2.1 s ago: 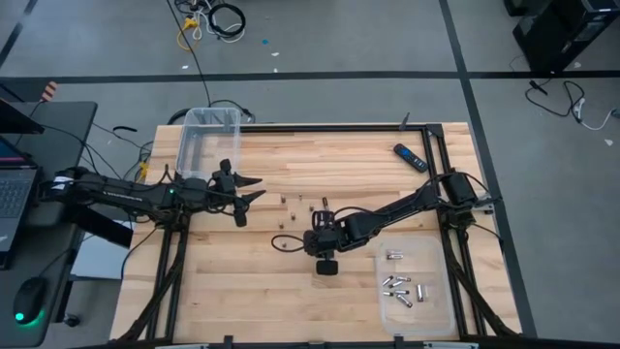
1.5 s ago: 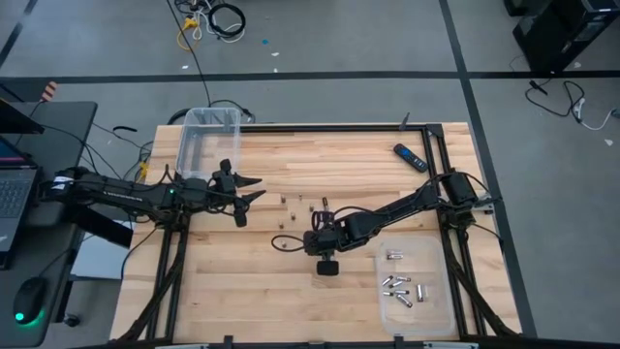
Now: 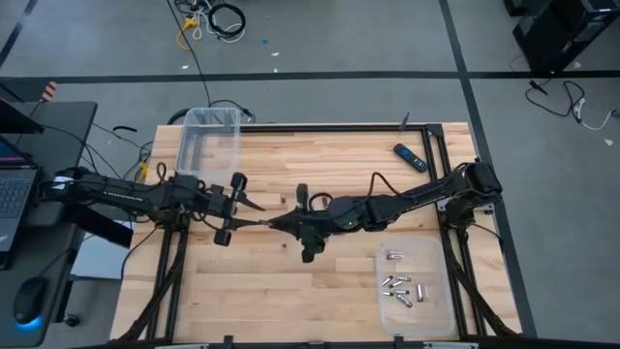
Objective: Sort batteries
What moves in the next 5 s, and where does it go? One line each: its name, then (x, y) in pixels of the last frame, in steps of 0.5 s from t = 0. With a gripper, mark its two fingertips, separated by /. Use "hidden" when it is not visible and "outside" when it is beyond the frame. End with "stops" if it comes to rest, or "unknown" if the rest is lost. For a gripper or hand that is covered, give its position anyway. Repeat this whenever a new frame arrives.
small cylindrical battery: (264, 222) (263, 219) (262, 216) (263, 210) hidden hidden hidden hidden hidden hidden (214, 180)
robot's left gripper: (264, 210)/(261, 223) (266, 208)/(263, 220) (268, 207)/(265, 220) (267, 213)/(266, 214) (235, 149)/(236, 149) (214, 146)/(215, 147) (208, 165)/(209, 165) (212, 157)/(216, 162) (247, 171)/(247, 179) (268, 200)/(266, 209) (274, 212)/(272, 221)
robot's right gripper: (270, 225)/(270, 224) (268, 215)/(268, 214) (268, 215)/(268, 214) (269, 216)/(269, 214) (312, 199)/(314, 191) (314, 200)/(315, 192) (312, 208)/(313, 200) (312, 209)/(313, 201) (306, 201)/(307, 194) stops

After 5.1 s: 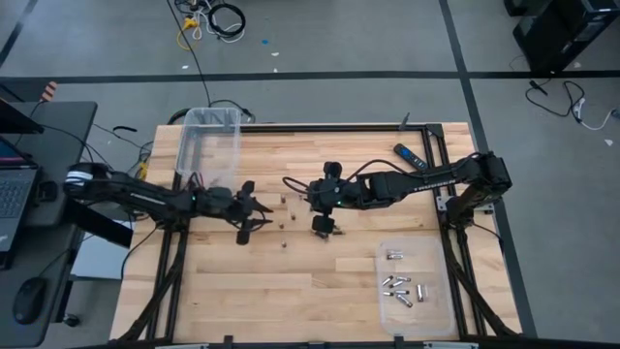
robot's left gripper: (274, 213)/(273, 221) (278, 218)/(277, 226) (279, 218)/(279, 226) (281, 219)/(281, 228) stops

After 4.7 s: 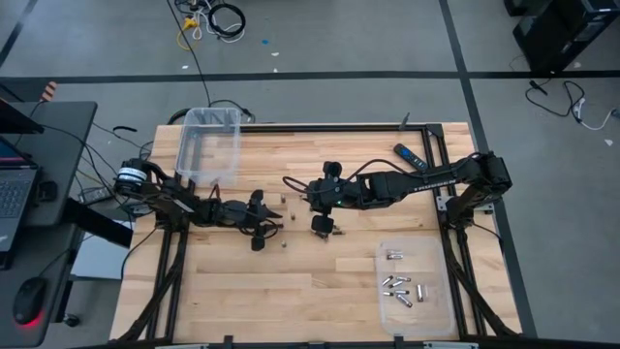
small cylindrical battery: (281, 226) (281, 226) (275, 213) (270, 200) (265, 190) hidden hidden hidden hidden hidden hidden
robot's left gripper: (283, 218)/(283, 225) (283, 219)/(283, 224) (284, 220)/(284, 223) (279, 211)/(279, 215) (256, 174)/(258, 177) (219, 126)/(222, 128) (207, 122)/(210, 124) (208, 122)/(212, 125) (207, 122)/(213, 125) (238, 125)/(241, 130) (251, 147)/(253, 153)
robot's right gripper: (304, 199)/(305, 191) (304, 199)/(305, 191) (304, 199)/(305, 191) (304, 199)/(305, 191) (304, 199)/(305, 191) (302, 198)/(303, 191) (302, 198)/(303, 191) (302, 198)/(303, 191) (302, 198)/(303, 191) (297, 193)/(298, 186) (284, 195)/(285, 188)

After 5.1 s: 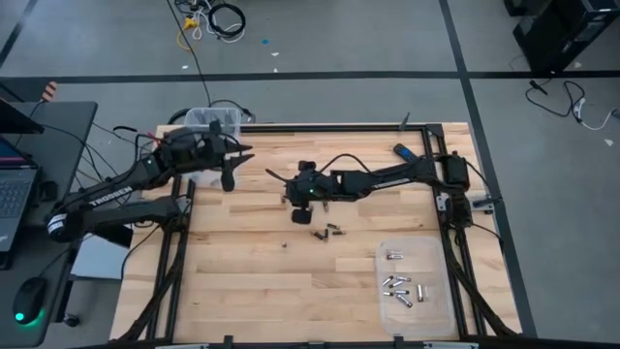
small cylindrical battery: (283, 200) hidden hidden hidden hidden hidden hidden (278, 192) (278, 195) (278, 195) (272, 188)
robot's left gripper: (252, 148)/(254, 154) (252, 147)/(254, 154) (252, 147)/(254, 154) (257, 150)/(259, 156) (262, 148)/(263, 154) (262, 148)/(264, 155) (262, 152)/(264, 158) (265, 180)/(264, 186) (279, 184)/(278, 194) (283, 186)/(282, 194) (276, 184)/(276, 186)

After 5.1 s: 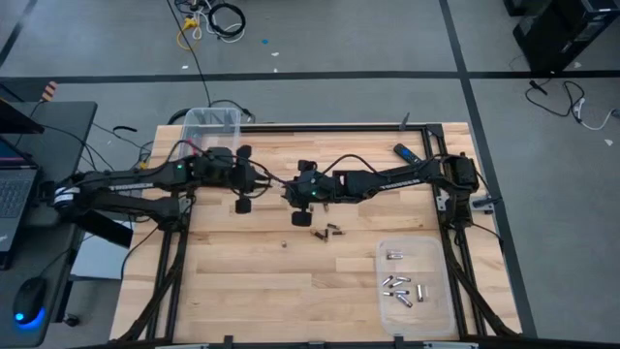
robot's left gripper: (270, 181)/(270, 182) (224, 125)/(225, 127) (203, 122)/(205, 123) (201, 121)/(208, 124) (222, 123)/(228, 127) (243, 145)/(246, 152) (244, 145)/(248, 152) (246, 146)/(249, 153) (249, 148)/(252, 155) stops
robot's right gripper: (282, 195)/(283, 188) (285, 198)/(286, 192) (285, 203)/(286, 196) (284, 203)/(285, 196) (287, 208)/(288, 201) (294, 214)/(294, 206) (290, 217)/(290, 205) (290, 218)/(290, 207) (292, 219)/(292, 209) stops

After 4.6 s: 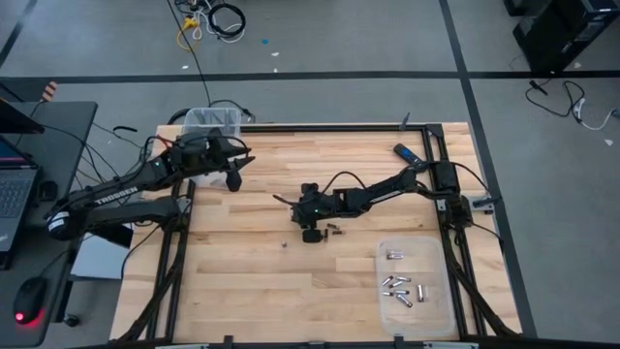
small cylindrical battery: (293, 216) (291, 215) (287, 212) (278, 208) (268, 204) (270, 203) (272, 202) (266, 179) hidden hidden hidden
small cylindrical battery: hidden hidden (292, 166) (281, 157) (269, 147) (265, 144) (261, 140) (262, 141) (266, 144) (269, 147) (272, 149)
robot's left gripper: (251, 150)/(254, 157) (251, 151)/(254, 157) (256, 159)/(258, 167) (264, 195)/(261, 204) (278, 202)/(275, 211) (279, 200)/(275, 208) (278, 201)/(277, 204) (269, 182)/(269, 184) (218, 153)/(220, 154) (202, 155)/(204, 157) (197, 149)/(202, 151)
robot's right gripper: (292, 220)/(291, 211) (290, 217)/(290, 213) (285, 207)/(285, 204) (274, 207)/(273, 204) (271, 205)/(270, 201) (271, 204)/(271, 200) (271, 205)/(271, 200) (283, 191)/(286, 183) (290, 187)/(294, 179) stops

